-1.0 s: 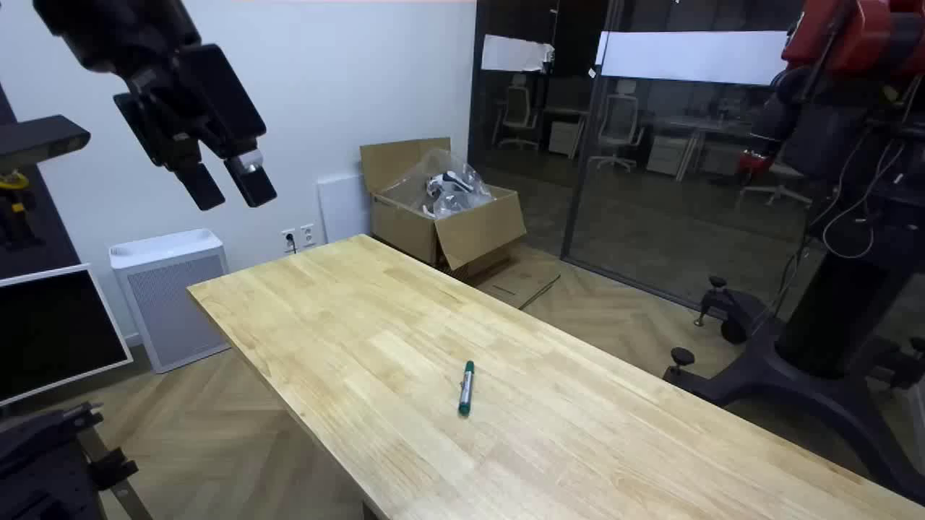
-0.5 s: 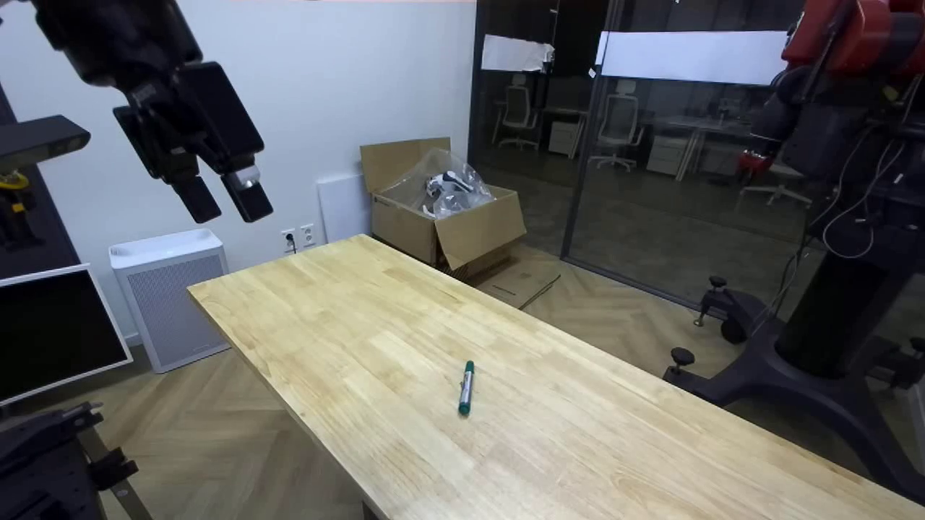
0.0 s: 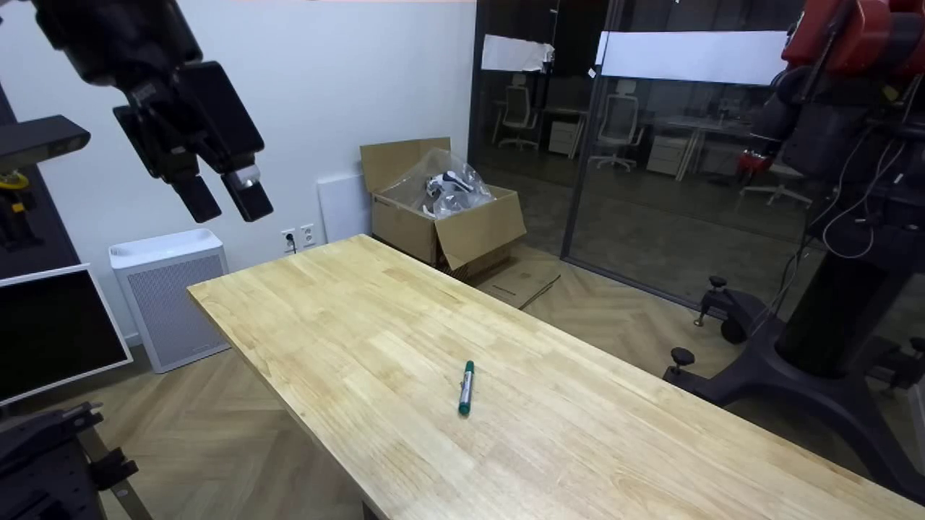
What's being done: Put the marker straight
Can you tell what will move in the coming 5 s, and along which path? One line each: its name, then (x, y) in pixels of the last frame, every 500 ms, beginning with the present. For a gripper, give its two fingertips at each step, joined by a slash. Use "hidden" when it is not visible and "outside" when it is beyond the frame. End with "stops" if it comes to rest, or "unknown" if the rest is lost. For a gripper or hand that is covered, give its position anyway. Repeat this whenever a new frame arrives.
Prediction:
gripper: (260, 218)/(213, 218) (355, 229)/(281, 229) (401, 259)/(325, 260) (428, 254)/(358, 252) (459, 286)/(401, 276) (469, 303)/(414, 295) (501, 331)/(449, 325) (509, 368)/(461, 360) (494, 370)/(449, 360) (485, 380)/(457, 373) (473, 378)/(463, 376)

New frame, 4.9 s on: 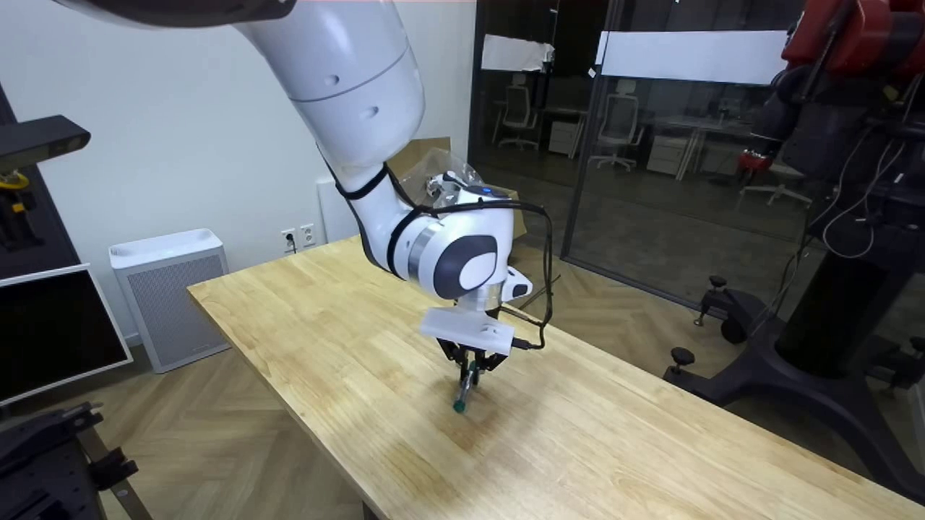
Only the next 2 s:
green marker: (465, 387) (431, 351) (438, 335) (436, 362) (438, 370)
gripper: (476, 380)/(465, 377) (439, 347)/(430, 342) (451, 334)/(444, 328) (450, 366)/(445, 359) (453, 371)/(449, 364)

